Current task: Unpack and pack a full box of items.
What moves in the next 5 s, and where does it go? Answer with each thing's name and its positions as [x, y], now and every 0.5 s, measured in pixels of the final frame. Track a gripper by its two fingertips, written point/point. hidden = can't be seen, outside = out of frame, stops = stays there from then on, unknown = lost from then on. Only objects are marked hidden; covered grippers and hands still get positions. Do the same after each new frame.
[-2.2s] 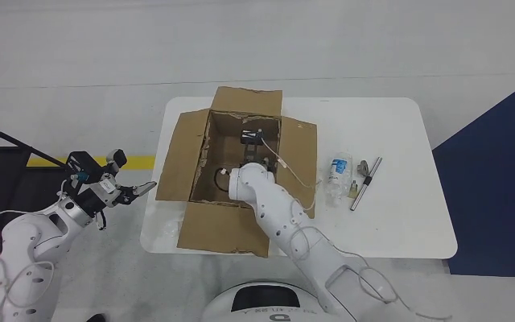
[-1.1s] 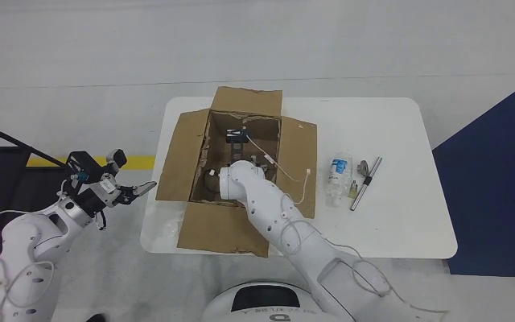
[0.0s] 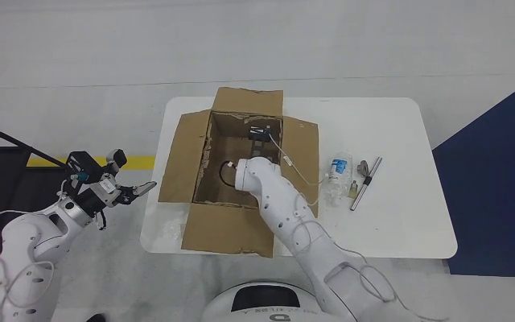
open cardboard box: [240, 166] [240, 166] [240, 166] [240, 166] [240, 166] [240, 166] [240, 166] [240, 166] [240, 166] [232, 164] [220, 161]
small silver metal fitting: hidden hidden [262, 142] [314, 160] [381, 190] [381, 192] [377, 192] stops
robot's right gripper: [254, 160]/[267, 162] [255, 152]/[256, 152] [264, 135]/[265, 135] [325, 146]/[326, 146] [395, 189]/[395, 189] [387, 187]/[387, 187] [383, 188]/[383, 189] [377, 171]/[390, 200] [327, 157]/[353, 180] [271, 155]/[308, 165] [280, 149]/[317, 163]

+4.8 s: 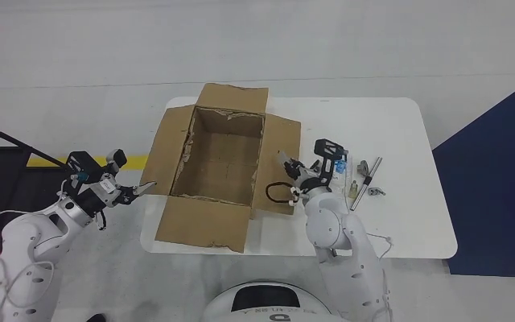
small silver metal fitting: [376, 192] [376, 192] [376, 192] [376, 192] hidden [378, 171] [364, 167] [347, 162] [340, 159] [337, 158] [317, 152]
robot's right gripper: [275, 151]/[312, 163] [298, 146]/[335, 162] [388, 163]/[403, 200] [382, 170]/[393, 192] [381, 180]/[386, 188] [394, 175]/[394, 175] [345, 152]/[346, 153] [345, 152]/[346, 153] [345, 152]/[346, 153] [345, 152]/[346, 153] [316, 138]/[316, 139]

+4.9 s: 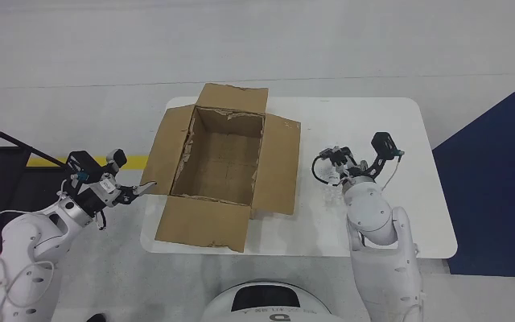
open cardboard box: [220, 161] [220, 161] [220, 161] [220, 161] [220, 161] [278, 166] [293, 165] [292, 155] [287, 123] [286, 118] [282, 120]
small silver metal fitting: [327, 153] [280, 148] hidden hidden hidden hidden hidden hidden hidden hidden hidden
robot's right gripper: [334, 145]/[334, 146] [265, 133]/[266, 133] [227, 132]/[228, 132] [231, 157]/[232, 157] [197, 134]/[237, 137] [281, 149]/[316, 171] [280, 144]/[316, 166] [285, 127]/[318, 153] [239, 106]/[283, 127] [216, 113]/[264, 124] [208, 121]/[252, 129]

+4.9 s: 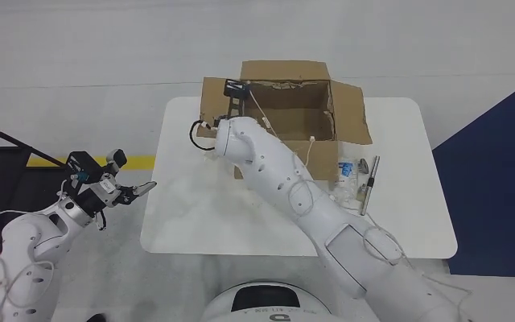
open cardboard box: [286, 118] [269, 128] [252, 141] [241, 155] [240, 154] [226, 152] [210, 150] [209, 156] [213, 164] [213, 166] [217, 167]
robot's left gripper: [120, 150]/[156, 185] [120, 150]/[156, 185] [120, 150]/[156, 185] [120, 150]/[156, 185] [120, 150]/[156, 185] [120, 150]/[156, 185] [120, 150]/[156, 185] [120, 150]/[156, 185] [120, 150]/[156, 185] [120, 150]/[156, 185] [147, 152]/[175, 181]
robot's right gripper: [209, 118]/[254, 126] [191, 143]/[236, 145] [180, 195]/[223, 180] [193, 174]/[241, 167] [280, 129]/[315, 155] [251, 122]/[288, 141] [244, 134]/[270, 141] [261, 133]/[262, 133] [264, 136]/[266, 136] [263, 135]/[272, 137] [261, 135]/[299, 148]

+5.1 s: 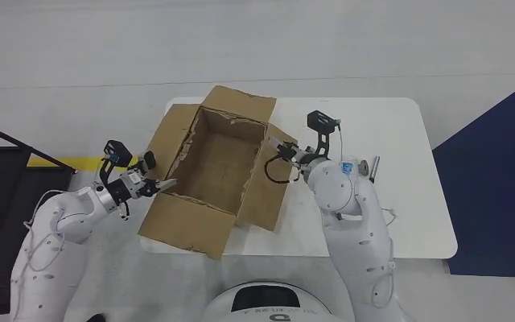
clear plastic water bottle: [346, 181] [346, 181] [346, 181] [346, 181] [346, 181] [345, 181] [342, 180] [339, 177] [336, 176] [330, 175] [325, 175]
robot's left gripper: [151, 153]/[177, 181] [169, 160]/[186, 188] stops
robot's right gripper: [266, 138]/[303, 152] [282, 145]/[316, 160] [269, 152]/[303, 163] [360, 152]/[382, 181] [354, 149]/[379, 180] [346, 152]/[370, 179] [336, 153]/[361, 178] [326, 160]/[355, 182] [327, 166]/[345, 178] [320, 163]/[337, 173] [327, 169]/[327, 169]

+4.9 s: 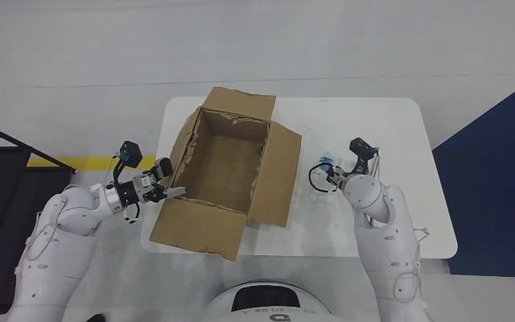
clear plastic water bottle: [325, 175] [324, 175] [323, 175] [323, 174] [324, 172] [325, 167] [309, 162] [267, 158] [236, 158] [222, 166] [223, 176]
robot's right gripper: [328, 169]/[328, 169] [320, 165]/[345, 182] [303, 165]/[339, 183] [303, 164]/[339, 182] [313, 166]/[332, 177] [322, 158]/[337, 171] [314, 154]/[319, 165] [276, 156]/[288, 158] [215, 156]/[237, 155] [209, 163]/[232, 164] [191, 152]/[233, 154]

